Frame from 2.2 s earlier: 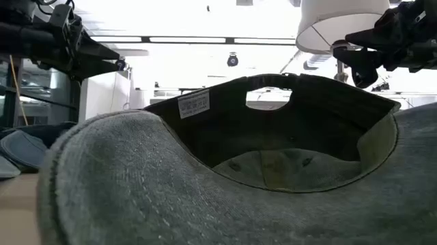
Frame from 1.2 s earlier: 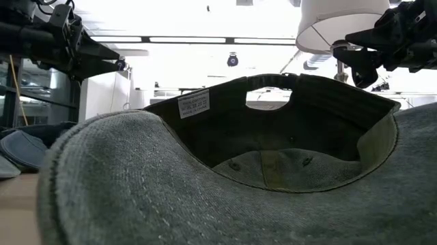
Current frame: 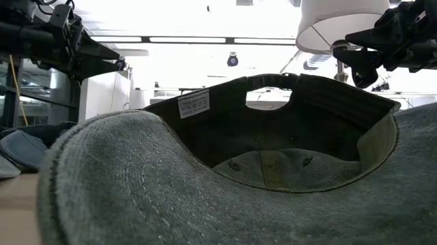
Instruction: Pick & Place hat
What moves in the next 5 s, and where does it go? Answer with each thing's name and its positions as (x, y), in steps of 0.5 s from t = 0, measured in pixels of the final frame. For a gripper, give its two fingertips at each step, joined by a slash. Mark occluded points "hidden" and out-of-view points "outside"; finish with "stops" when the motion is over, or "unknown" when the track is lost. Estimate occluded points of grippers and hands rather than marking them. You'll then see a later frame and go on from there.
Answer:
robot's right gripper: (343, 41)/(332, 55) (343, 41)/(332, 55) (346, 20)/(335, 38) (364, 7)/(358, 26) (355, 53)/(357, 65) (383, 90)/(400, 90) (393, 118)/(414, 118) (388, 135)/(410, 136) (393, 136)/(405, 137) (389, 125)/(389, 125) (361, 68)/(361, 68)

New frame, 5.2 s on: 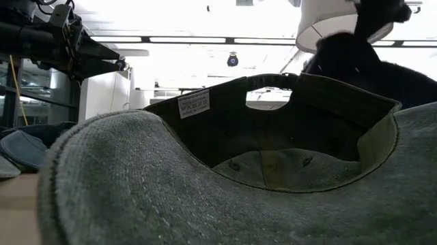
dark navy baseball cap: (369, 79) (360, 58) (351, 38) (343, 17) (343, 17) (343, 17) (338, 20) (302, 16) (269, 18) (256, 18) (254, 16)
robot's left gripper: (121, 68)/(120, 57) (121, 68)/(120, 57) (121, 68)/(120, 57) (121, 68)/(120, 57) (120, 67)/(122, 58) (120, 68)/(122, 58) (121, 68)/(122, 55) (135, 42)/(132, 26) outside outside outside
robot's right gripper: (353, 45)/(353, 45) outside outside outside outside outside outside outside outside outside outside

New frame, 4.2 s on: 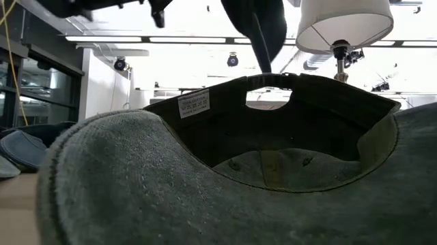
dark navy baseball cap: (257, 19) (255, 17) (253, 16) (252, 17) (251, 19) (249, 20) (243, 20) (243, 20) (243, 22) (243, 22) (253, 16)

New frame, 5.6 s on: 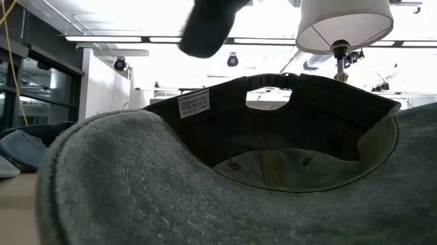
dark navy baseball cap: (214, 12) (218, 15) (237, 17) (252, 19) (257, 18) (259, 18) (261, 17) (264, 10) (269, 4) (251, 20) (239, 34)
robot's right gripper: outside outside outside outside outside outside outside outside outside outside (224, 12)/(224, 12)

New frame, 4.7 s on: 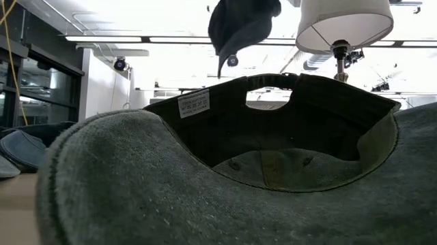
dark navy baseball cap: (241, 26) (237, 39) (235, 38) (236, 37) (235, 35) (233, 33) (231, 31) (230, 29) (228, 28) (228, 28) (228, 33)
robot's left gripper: outside outside (211, 4)/(210, 2) (209, 4)/outside (214, 8)/(210, 2) outside outside outside outside stops
robot's right gripper: outside (225, 11)/(225, 11) (225, 8)/(225, 8) (225, 3)/(225, 3) outside outside outside stops

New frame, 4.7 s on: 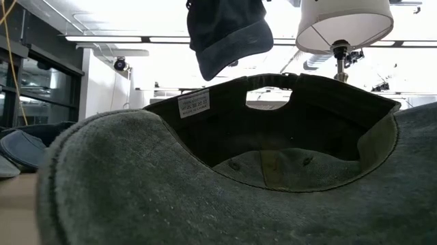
dark navy baseball cap: (227, 28) (229, 36) (230, 44) (232, 53) (235, 65) (238, 78) (243, 89) (244, 92) (245, 92) (245, 95) (246, 98)
robot's left gripper: outside outside outside (229, 21)/(229, 21) (245, 39)/(245, 39) (243, 55)/(243, 55) (248, 65)/(248, 64) (248, 63)/(248, 63) (249, 67)/(249, 67) (248, 70)/(249, 69) (245, 71)/(250, 68)
robot's right gripper: outside outside outside outside outside outside outside outside outside outside outside/(349, 2)

